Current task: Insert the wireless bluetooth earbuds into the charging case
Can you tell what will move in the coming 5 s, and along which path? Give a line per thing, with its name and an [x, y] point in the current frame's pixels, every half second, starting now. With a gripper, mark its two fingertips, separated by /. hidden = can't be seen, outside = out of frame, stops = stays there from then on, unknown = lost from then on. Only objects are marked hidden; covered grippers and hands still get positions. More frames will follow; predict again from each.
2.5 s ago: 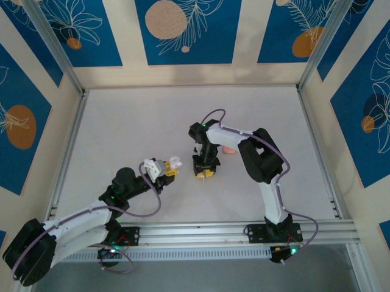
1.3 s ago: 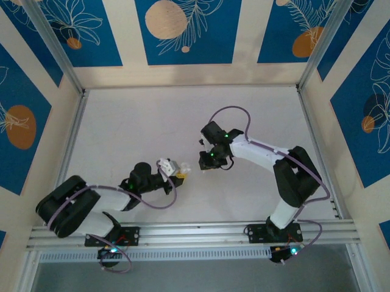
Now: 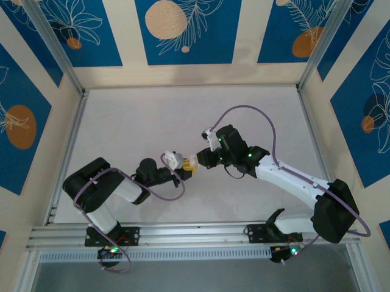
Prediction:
robot's right gripper: [197, 156]/[200, 155] [196, 158]/[198, 157] [196, 159]/[199, 158] [196, 160]/[198, 158] [196, 162]/[199, 160] [196, 165]/[200, 161] [200, 155]/[204, 152] [196, 158]/[200, 157] stops

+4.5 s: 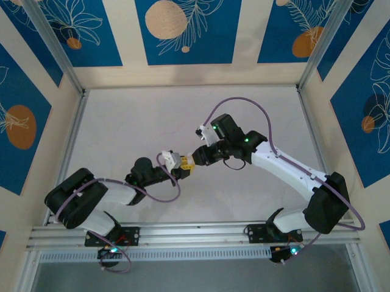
white round charging case: [191, 158] [191, 159] [190, 159] [188, 160] [186, 159] [185, 157] [185, 155] [185, 154] [184, 152] [171, 148] [148, 146]
white earbud: hidden hidden [192, 160] [190, 160] [189, 160] [188, 159] [186, 158] [186, 157] [185, 159] [177, 170] [177, 170]
robot's left gripper: [193, 161]/[195, 165] [192, 162]/[194, 165] [190, 162]/[192, 166] [187, 163]/[189, 166] [185, 163]/[187, 166] [184, 160]/[187, 163] [184, 157]/[186, 161] [184, 156]/[187, 160] [185, 156]/[187, 159] [172, 150]/[175, 152] [146, 150]/[149, 151]
robot's right gripper: [193, 160]/[196, 158] [193, 159]/[196, 158] [194, 158]/[196, 158] [192, 158]/[194, 158] [190, 158]/[192, 159] [187, 155]/[191, 157] [185, 155]/[189, 158] [186, 155]/[191, 158] [191, 151]/[197, 154] [199, 148]/[205, 150] [184, 155]/[191, 156]

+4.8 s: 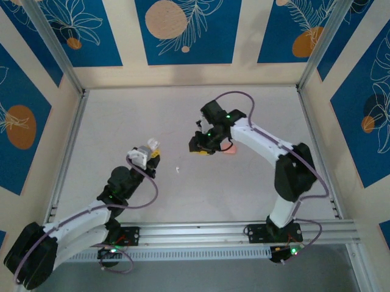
white round charging case: [154, 144] [140, 150] [140, 151] [139, 149] [141, 151] [156, 154] [171, 156] [186, 151] [192, 149] [194, 146] [193, 144]
white earbud: [177, 170] [177, 170] [177, 170] [177, 170] [179, 170] [187, 168] [195, 166] [201, 158] [200, 153] hidden hidden
robot's left gripper: [154, 147]/[157, 149] [141, 152]/[145, 153] [141, 153]/[145, 154] [140, 152]/[144, 153] [140, 154]/[144, 155] [151, 159]/[155, 160] [171, 160]/[174, 162] [189, 155]/[191, 157] [195, 152]/[197, 154] [196, 150]/[198, 153] [196, 148]/[198, 150]
robot's right gripper: [191, 152]/[198, 153] [177, 162]/[184, 162] [175, 169]/[181, 168] [175, 169]/[181, 168] [177, 169]/[180, 168] [182, 169]/[184, 168] [196, 164]/[199, 165] [201, 151]/[203, 152] [201, 145]/[203, 145] [197, 144]/[199, 143] [196, 143]/[198, 142]

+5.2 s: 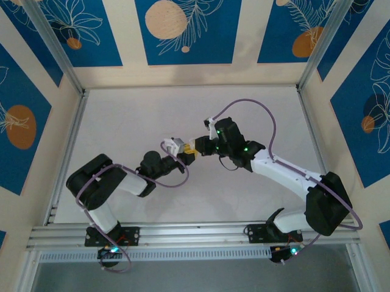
robot's right gripper: [195, 143]/[198, 143] [193, 144]/[198, 143] [191, 144]/[198, 143] [192, 144]/[199, 141] [196, 140]/[203, 138] [206, 136]/[209, 137] [203, 139]/[205, 140] [201, 141]/[202, 142] [200, 142]/[201, 142] [201, 141]/[203, 142] [205, 137]/[208, 138]

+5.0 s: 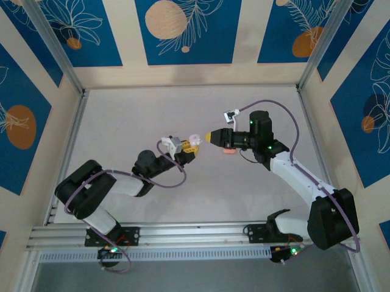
robot's right gripper: [205, 137]/[208, 138] [201, 141]/[203, 142] [198, 143]/[199, 143] [196, 144]/[197, 144] [193, 145]/[195, 146] [192, 145]/[194, 145] [190, 145]/[193, 145] [193, 142]/[195, 142] [196, 140]/[199, 140] [210, 135]/[214, 134] [204, 137]/[207, 136]

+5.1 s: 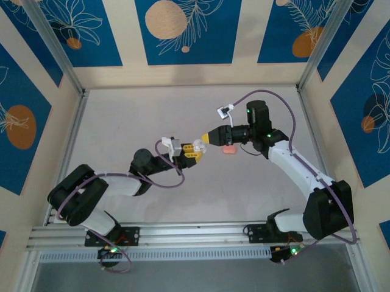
white round charging case: [199, 146] [200, 148] [205, 149] stops
robot's left gripper: [201, 150]/[202, 153] [202, 149]/[203, 152] [204, 149]/[205, 151] [210, 155]/[211, 154] [209, 154]/[212, 152] [201, 155]/[207, 152] [172, 144]/[186, 142] [116, 150]/[140, 148] [107, 150]/[130, 148] [110, 152]/[132, 151] [113, 143]/[135, 143]
robot's right gripper: [202, 138]/[205, 137] [203, 141]/[204, 138] [225, 133]/[230, 135] [232, 141]/[238, 146] [233, 142]/[239, 147] [233, 142]/[239, 147] [241, 138]/[250, 144] [257, 130]/[275, 135] [263, 137]/[282, 140] [258, 138]/[276, 141] [254, 136]/[272, 136]

